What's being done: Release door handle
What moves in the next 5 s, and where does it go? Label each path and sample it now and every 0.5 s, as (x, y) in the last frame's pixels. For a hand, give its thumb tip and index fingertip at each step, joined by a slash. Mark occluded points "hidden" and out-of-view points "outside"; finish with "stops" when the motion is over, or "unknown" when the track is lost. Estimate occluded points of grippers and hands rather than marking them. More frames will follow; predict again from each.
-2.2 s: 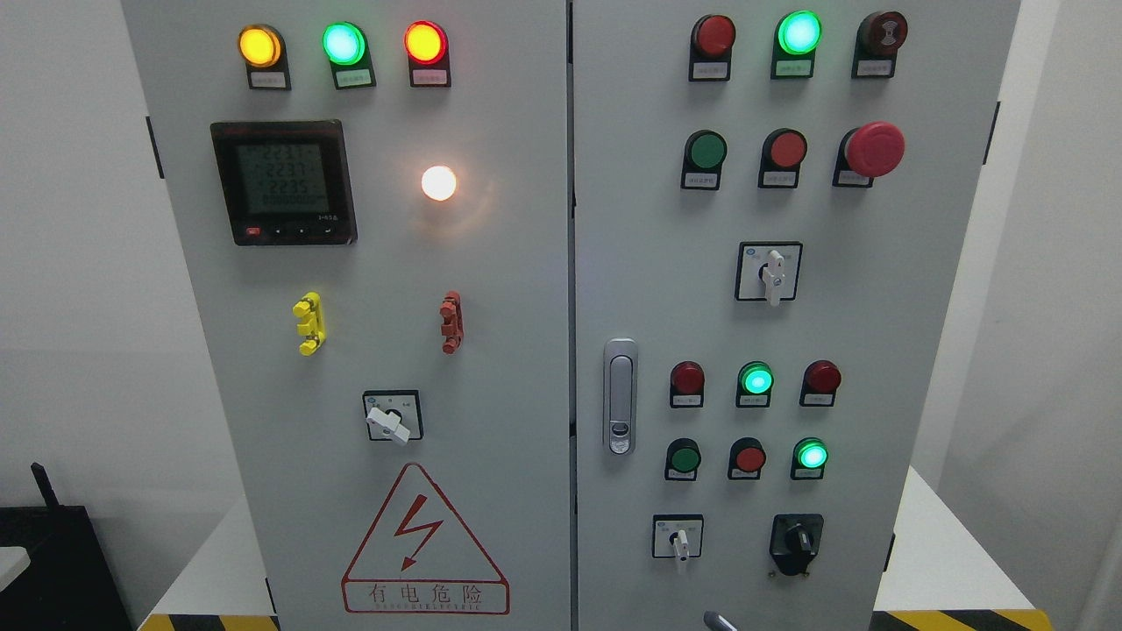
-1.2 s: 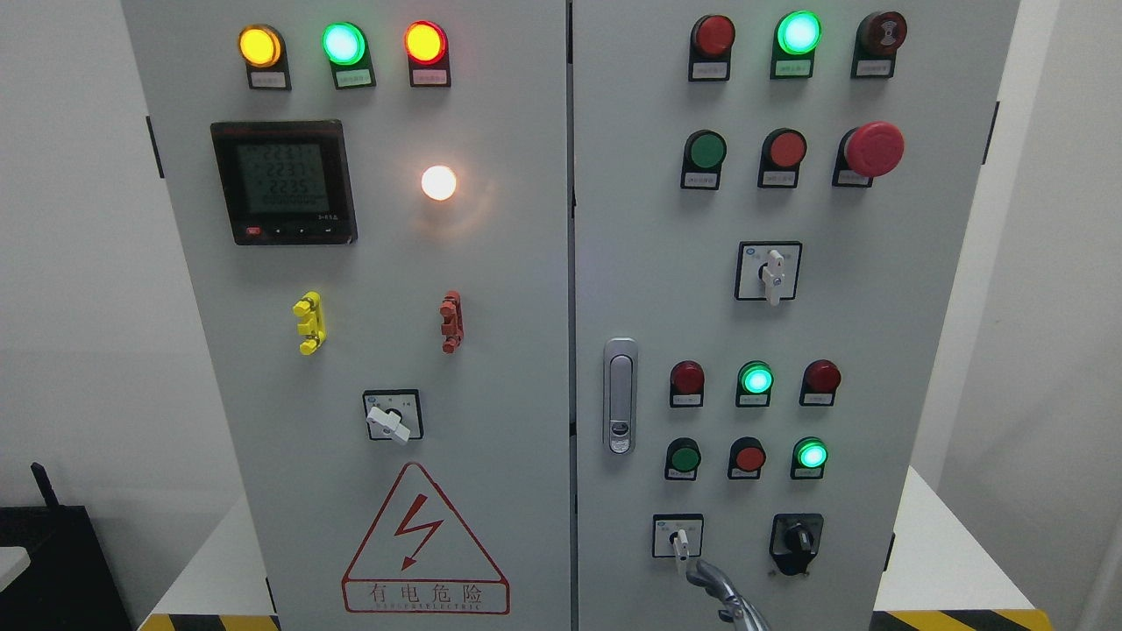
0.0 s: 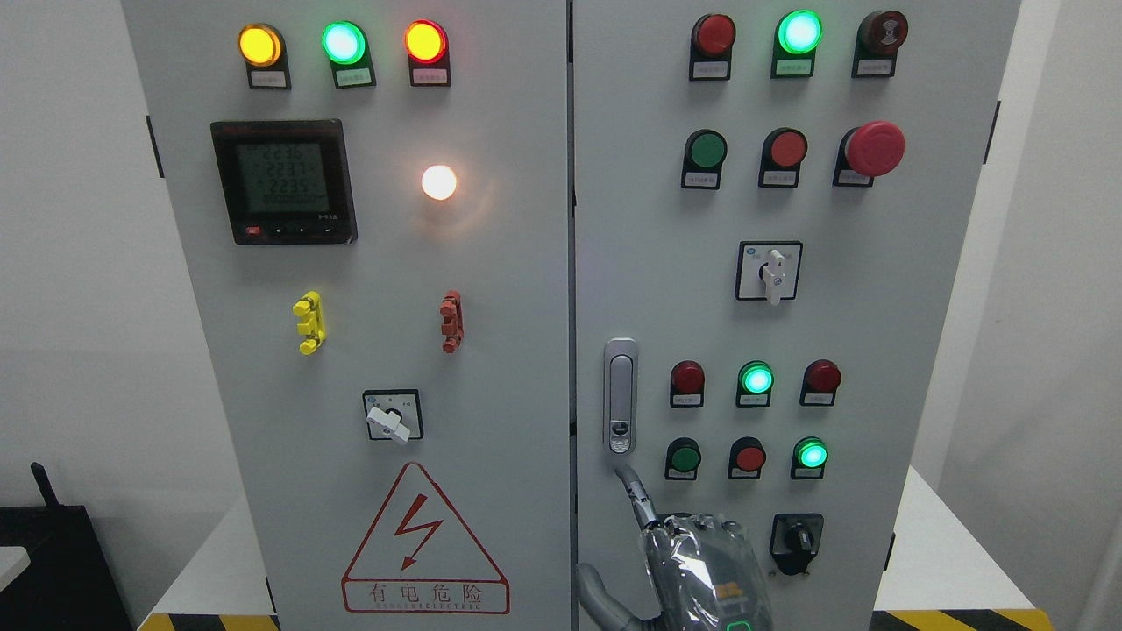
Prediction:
five-fingered robot hand: (584, 568)/(619, 466) (579, 550)/(619, 452) (577, 540)/(617, 443) (580, 538)/(621, 445) (582, 542)/(619, 446) (581, 546)/(619, 448) (582, 541)/(619, 446) (588, 537)/(624, 462) (594, 533)/(629, 484) (594, 510)/(640, 508) (597, 478)/(649, 492)

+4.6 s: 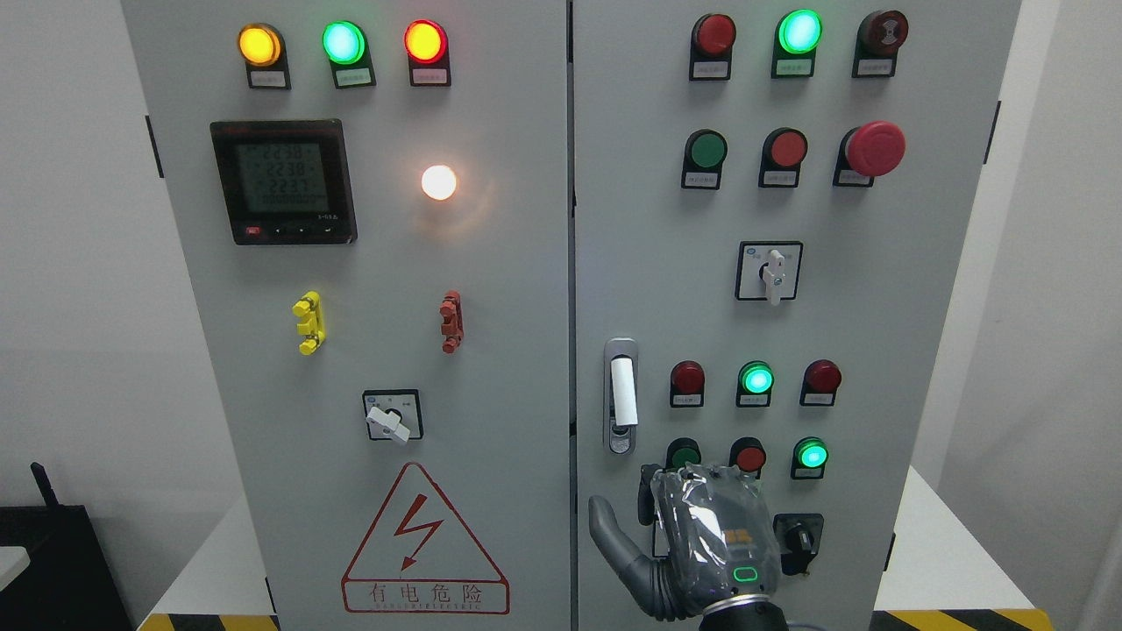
five-fingered robot hand: (596, 501)/(643, 507) (597, 473)/(650, 488) (600, 448)/(656, 473) (604, 434)/(660, 466) (608, 426)/(664, 463) (613, 422)/(669, 463) (621, 419)/(677, 463) (635, 418)/(687, 460) (647, 414)/(698, 455) (656, 410)/(706, 450) (660, 406)/(710, 445)

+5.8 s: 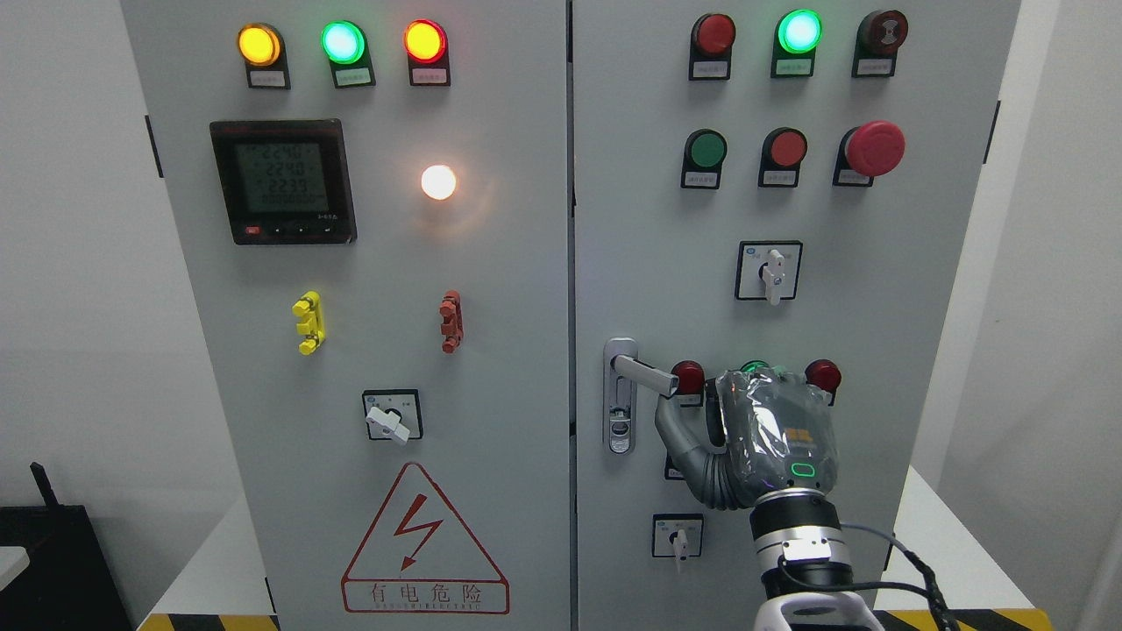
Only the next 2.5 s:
five-fingered robot hand: (666, 400)/(717, 436) (678, 416)/(725, 444) (690, 432)/(732, 452) (701, 449)/(740, 459) (747, 475)/(783, 429) (794, 501)/(826, 399)

